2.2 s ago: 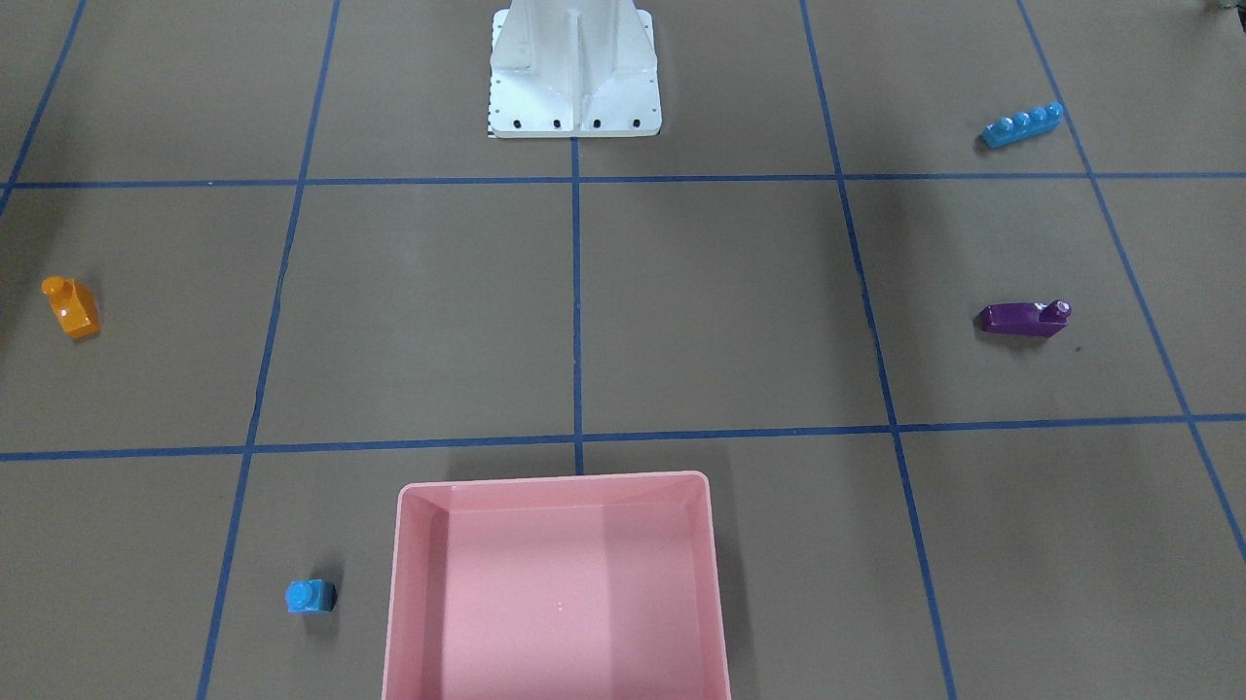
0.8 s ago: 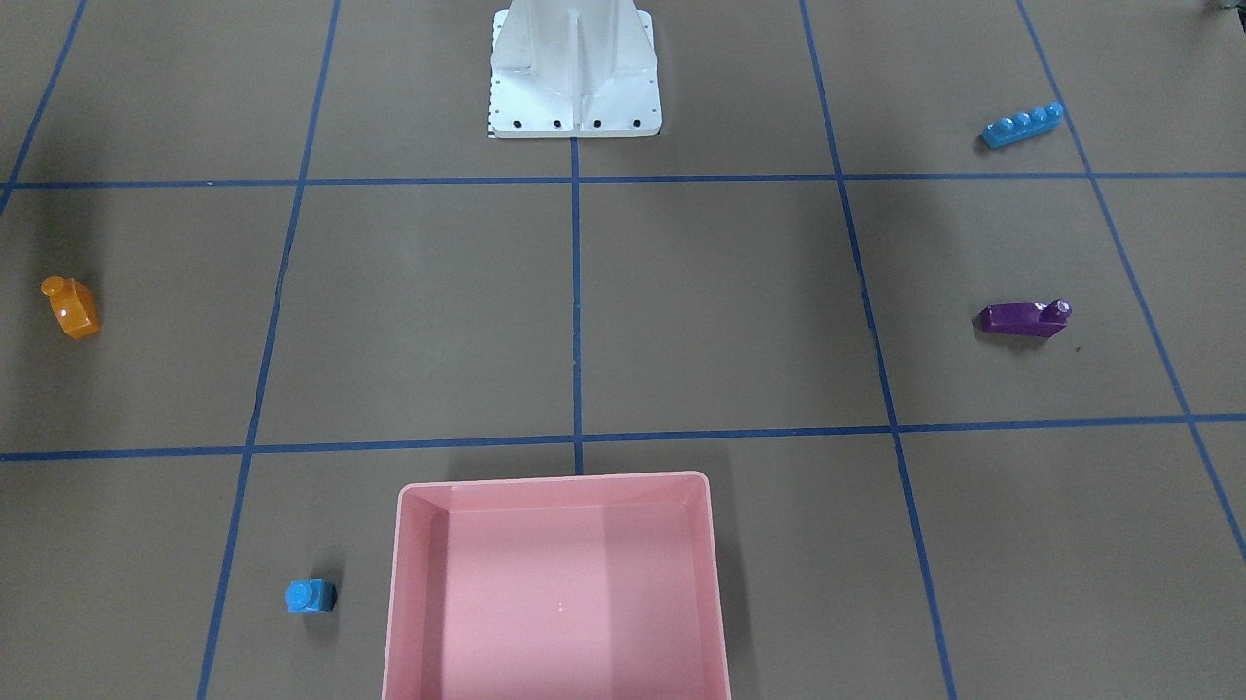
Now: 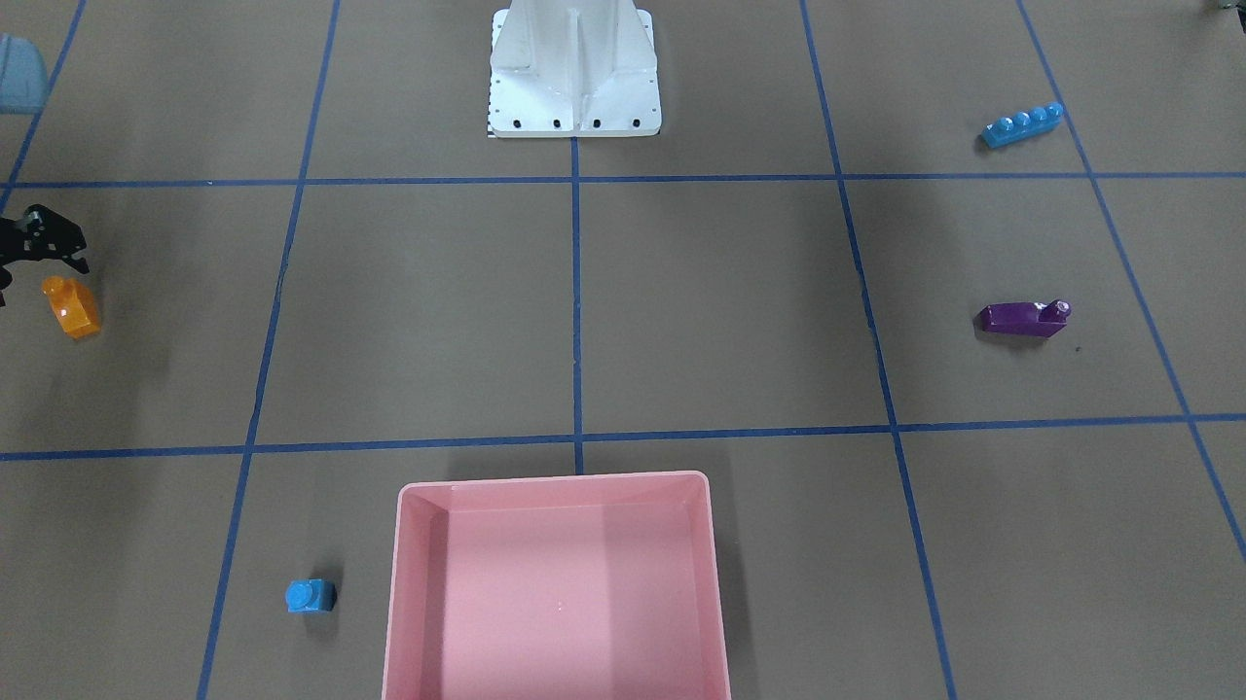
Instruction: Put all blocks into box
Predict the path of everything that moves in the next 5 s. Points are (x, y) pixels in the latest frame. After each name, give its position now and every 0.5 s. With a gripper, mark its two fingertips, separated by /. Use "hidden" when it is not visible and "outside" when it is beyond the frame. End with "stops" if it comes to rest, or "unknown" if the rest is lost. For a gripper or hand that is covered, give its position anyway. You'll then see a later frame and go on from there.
orange block: (70, 307) (70, 307) (70, 307) (70, 307) (42, 297) (15, 286) (25, 283) (102, 302) (177, 323) (239, 363) (300, 403)
robot's left gripper: outside outside outside outside outside outside/(1235, 227) (1244, 265)/(1168, 222) (1183, 276)/(1122, 222) (1112, 289)/(1066, 232) (1081, 307)/(1040, 251) (1070, 334)/(1031, 278)
robot's right gripper: (86, 273)/(10, 304) (96, 272)/(25, 300) (105, 277)/(36, 304) (106, 287)/(48, 310) (77, 300)/(51, 309) (29, 273)/outside (15, 265)/outside (77, 281)/(47, 286) (197, 306)/(167, 309) (279, 340)/(247, 342) (321, 385)/(287, 387)

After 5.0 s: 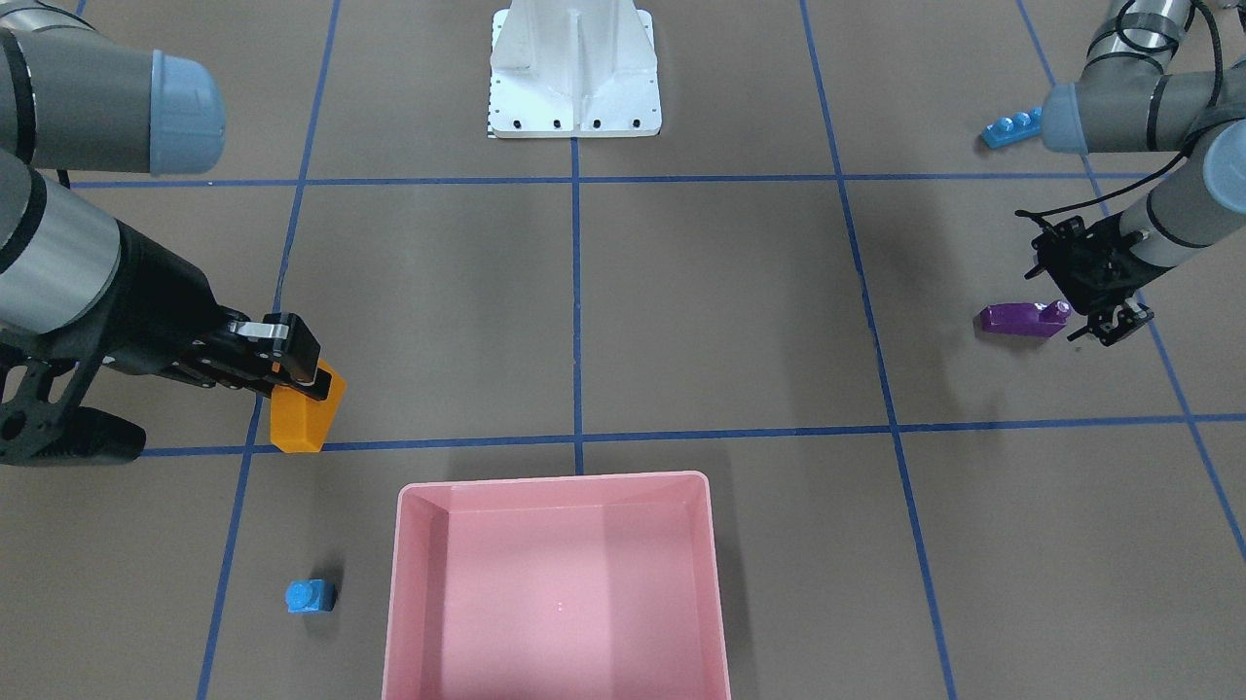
orange block: (306, 406) (319, 421) (333, 436) (347, 450) (361, 462) (401, 498) (457, 548) (504, 588) (514, 584) stops
purple block: (1024, 319) (1024, 319) (1024, 319) (1021, 315) (1012, 301) (991, 287) (963, 275) (926, 271) (845, 307) (766, 360) (691, 463)
robot's left gripper: (1070, 336)/(1031, 280) (1068, 353)/(1031, 298) (1056, 349)/(1023, 296) (1043, 339)/(1017, 304) (1027, 311)/(1010, 292) (997, 282)/(976, 265) (972, 270)/(950, 253) (918, 270)/(894, 253) (828, 297)/(800, 283) (735, 390)/(702, 381) (653, 493)/(616, 489)
robot's right gripper: (323, 390)/(289, 392) (337, 421)/(303, 424) (352, 424)/(318, 428) (361, 428)/(327, 432) (371, 434)/(336, 438) (450, 501)/(414, 507) (499, 551)/(462, 558) (509, 566)/(418, 577) (378, 572)/(279, 583) (246, 574)/(146, 595) (264, 572)/(169, 596)

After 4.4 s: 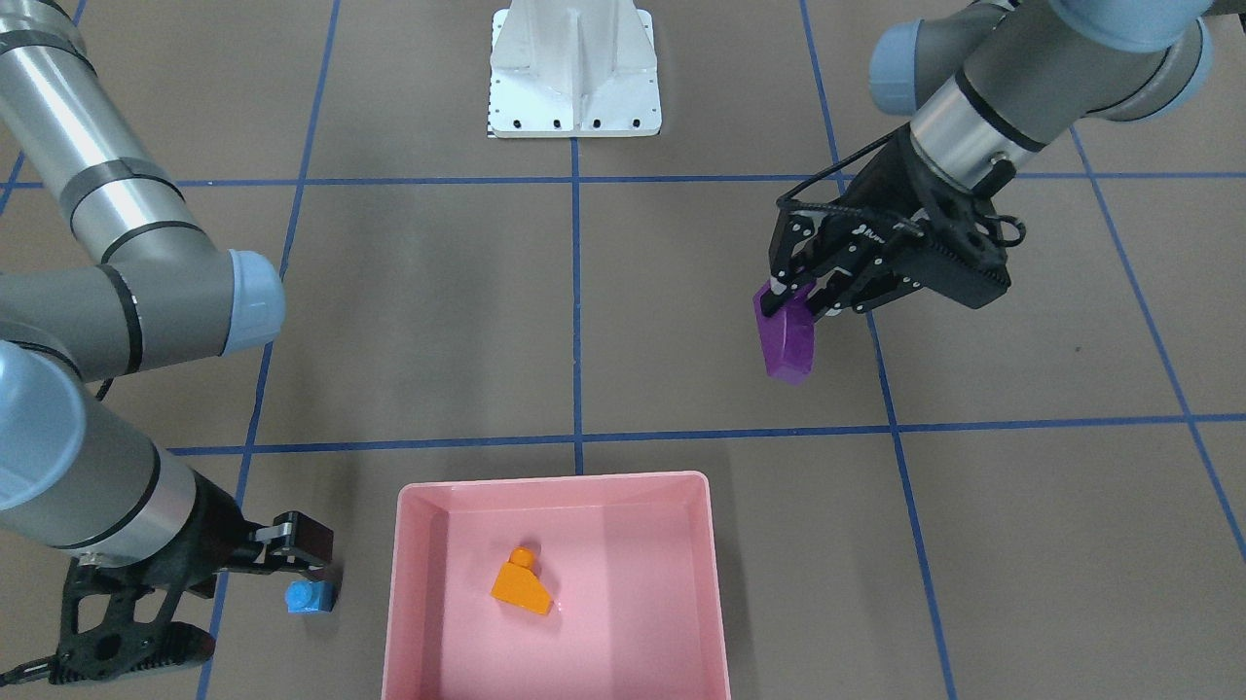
purple block: (786, 332) (712, 435) (637, 537) (622, 568) (620, 582) (619, 595) stops
small blue block: (310, 597) (310, 597) (310, 597) (310, 597) (310, 597) (310, 598) (312, 615) (325, 626) (388, 616) (450, 606) (464, 633)
robot's left gripper: (761, 361)/(729, 351) (672, 471)/(635, 466) (637, 537)/(600, 535) (638, 553)/(602, 552) (644, 566)/(609, 566) (665, 563)/(587, 568) (659, 534)/(564, 543) (743, 464)/(650, 468) (900, 357)/(817, 352) (992, 255)/(913, 242) (1039, 206)/(967, 181)
robot's right gripper: (269, 574)/(170, 594) (251, 571)/(155, 594) (294, 583)/(203, 610) (341, 588)/(255, 615) (346, 584)/(266, 607) (328, 598)/(294, 606) (312, 622)/(278, 631) (354, 620)/(317, 627) (437, 611)/(400, 618) (484, 605)/(449, 614) (511, 595)/(434, 610)

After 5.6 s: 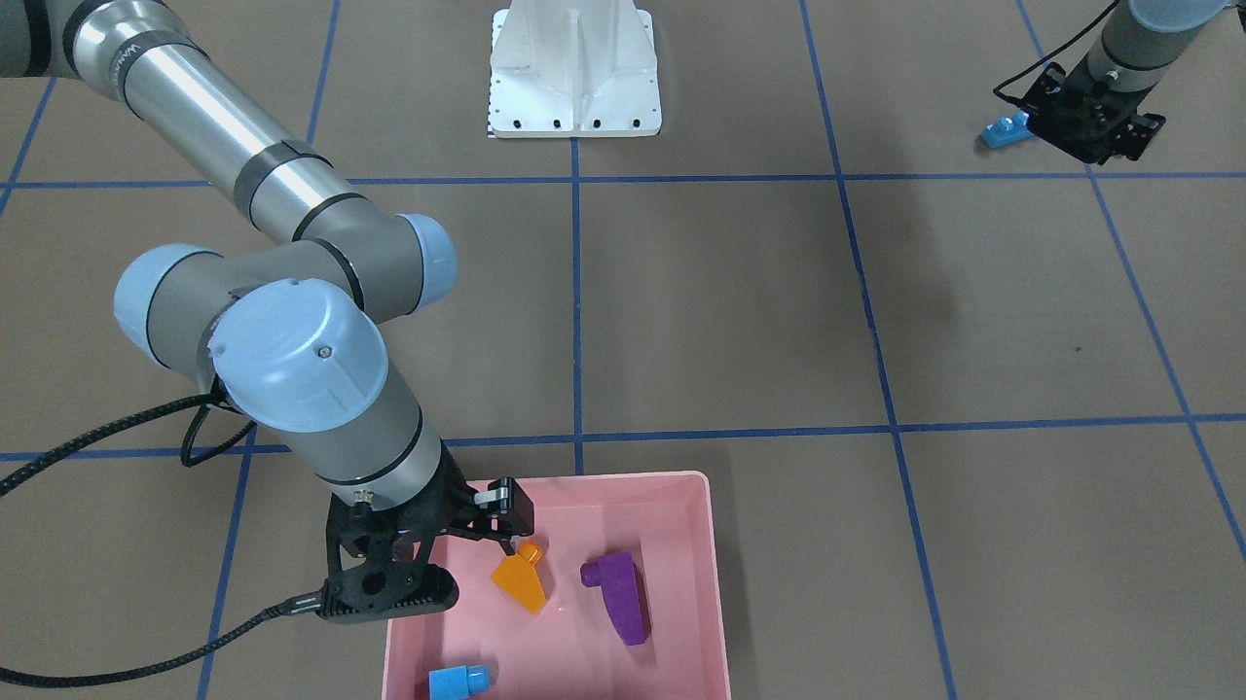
long blue block: (1020, 126) (1020, 126) (1020, 126) (1020, 126) (1020, 126) (1020, 126) (1020, 126) (1019, 122) (1012, 99) (982, 102) (947, 111)
robot's left gripper: (1100, 161)/(1039, 127) (1104, 134)/(1053, 97) (1095, 117)/(1050, 78) (1091, 126)/(1048, 87) (1064, 131)/(1022, 93) (1053, 134)/(1012, 98) (1045, 139)/(1004, 104) (1024, 131)/(1003, 114) (1021, 104)/(1004, 91) (992, 70)/(974, 57) (963, 90)/(943, 77)
robot's right gripper: (508, 550)/(414, 563) (405, 494)/(312, 503) (283, 457)/(193, 468) (152, 396)/(64, 411) (85, 369)/outside (75, 367)/outside (66, 363)/outside (58, 363)/outside (6, 351)/outside outside outside

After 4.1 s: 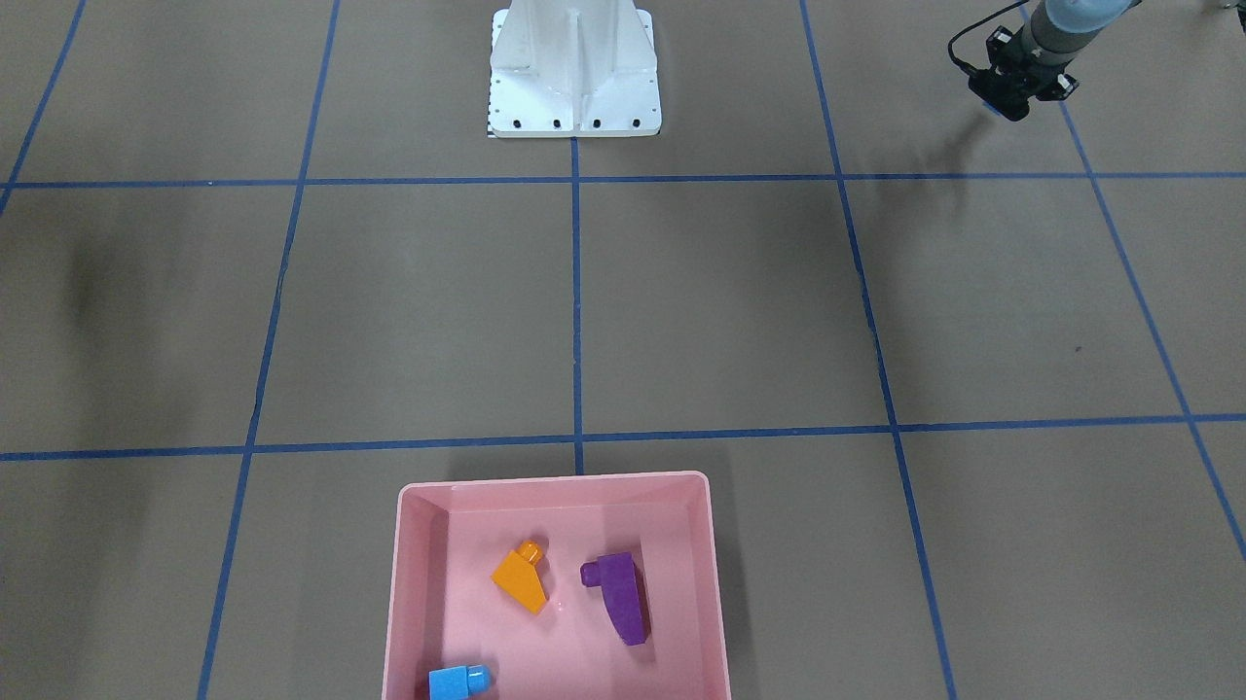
long blue block: (1010, 95) (975, 104) (940, 112) (905, 121) (859, 122) (820, 130) (794, 150) (769, 170) (743, 201) (720, 231) (702, 245)
robot's left gripper: (1020, 95)/(1004, 82) (986, 67)/(969, 54) (954, 99)/(934, 86) (913, 124)/(888, 113) (854, 125)/(826, 114) (809, 136)/(780, 126) (779, 155)/(749, 145) (771, 180)/(740, 169) (749, 225)/(719, 215) (719, 238)/(687, 229) (701, 262)/(669, 255)

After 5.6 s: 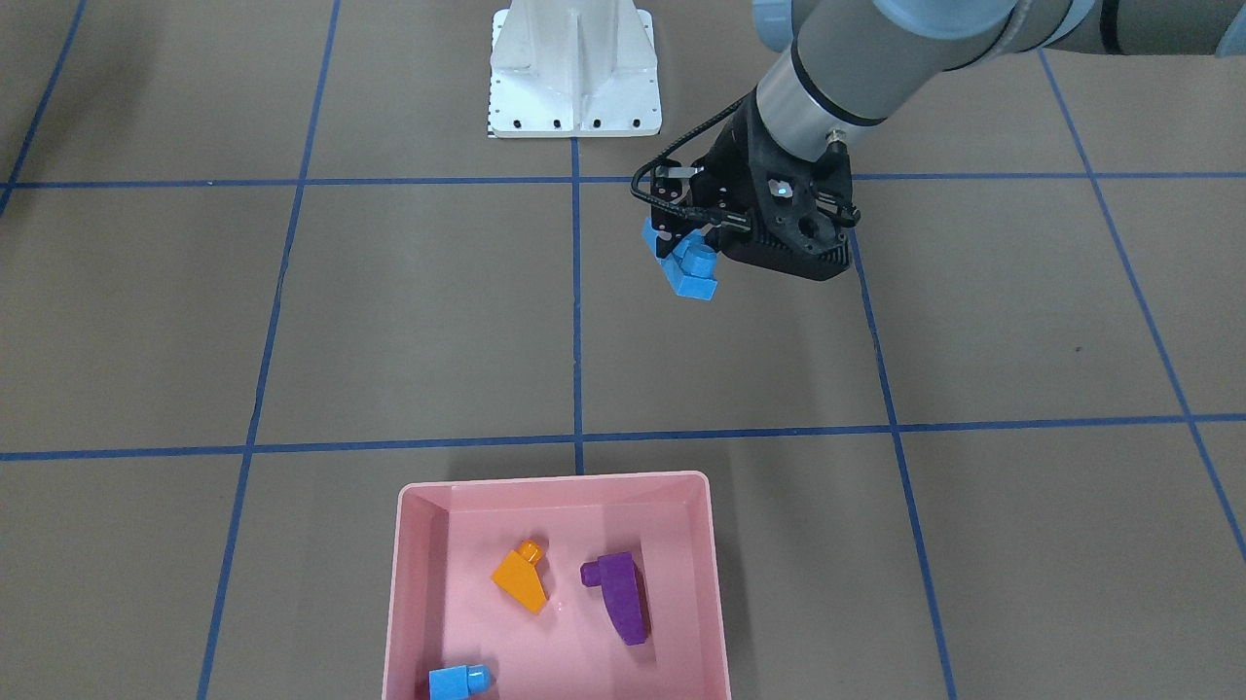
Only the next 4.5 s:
long blue block: (681, 261) (674, 256) (666, 253) (646, 255) (627, 259) (616, 269) (606, 280) (587, 313) (559, 372) (531, 431)
robot's left gripper: (694, 262)/(662, 254) (690, 260)/(658, 252) (679, 255)/(647, 247) (664, 249)/(631, 241) (637, 264)/(603, 257) (622, 278)/(587, 271) (617, 279)/(582, 272) (603, 315)/(568, 309) (553, 394)/(517, 391) (541, 465)/(505, 465)

